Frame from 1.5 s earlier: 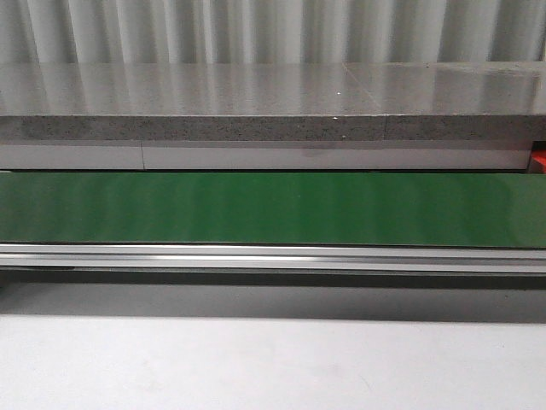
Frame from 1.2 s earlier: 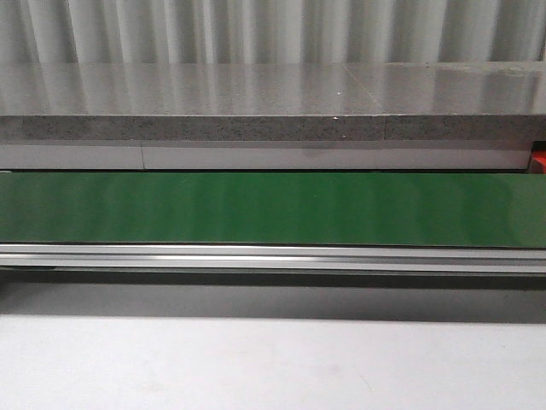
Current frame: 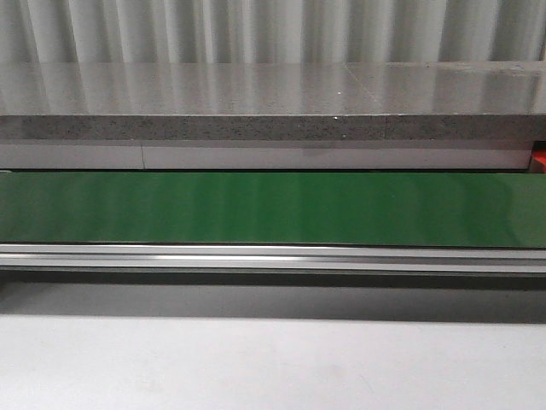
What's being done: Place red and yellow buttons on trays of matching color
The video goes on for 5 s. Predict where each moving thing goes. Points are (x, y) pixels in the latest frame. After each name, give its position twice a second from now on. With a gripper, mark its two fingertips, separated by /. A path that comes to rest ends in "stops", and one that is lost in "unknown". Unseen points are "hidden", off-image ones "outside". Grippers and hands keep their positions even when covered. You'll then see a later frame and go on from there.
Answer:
yellow mushroom push button: hidden hidden hidden hidden hidden hidden hidden hidden (3, 186) (24, 179) (46, 171)

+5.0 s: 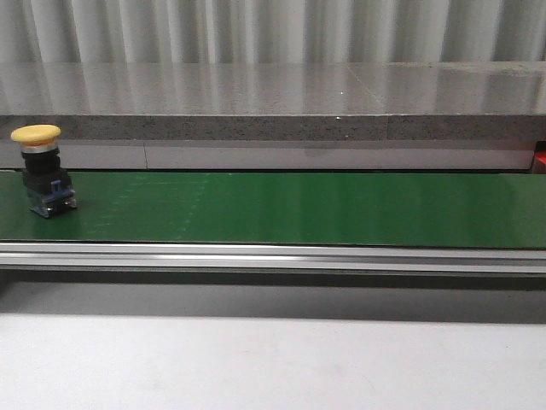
yellow mushroom push button: (45, 171) (114, 171) (175, 172) (207, 172) (240, 172) (271, 173) (303, 173) (338, 173) (381, 123) hidden hidden
red mushroom push button: hidden hidden (6, 173) (22, 165) (50, 165) (78, 165) (109, 165) (138, 166) (169, 166) (209, 166) (246, 167)
robot's right gripper: outside outside outside outside outside (539, 49)/outside (358, 113)/(410, 108) (318, 195)/(351, 179) (343, 169)/(363, 163) (526, 65)/outside outside

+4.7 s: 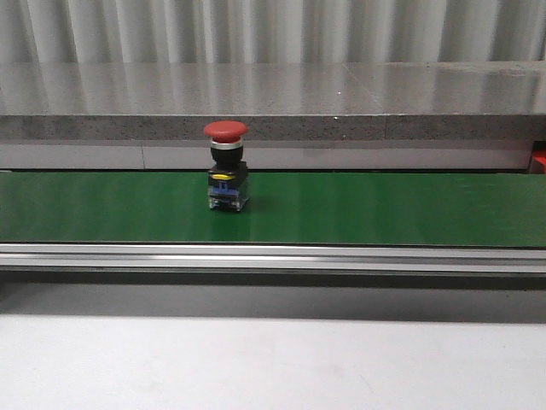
red mushroom push button: (227, 167) (259, 167) (293, 167) (326, 167) (359, 167) (393, 167) (427, 167) (459, 167) (484, 167) hidden hidden
robot's right gripper: outside outside outside outside outside outside outside (475, 66)/(540, 81) (454, 152)/(515, 164) (486, 191)/(523, 196) outside

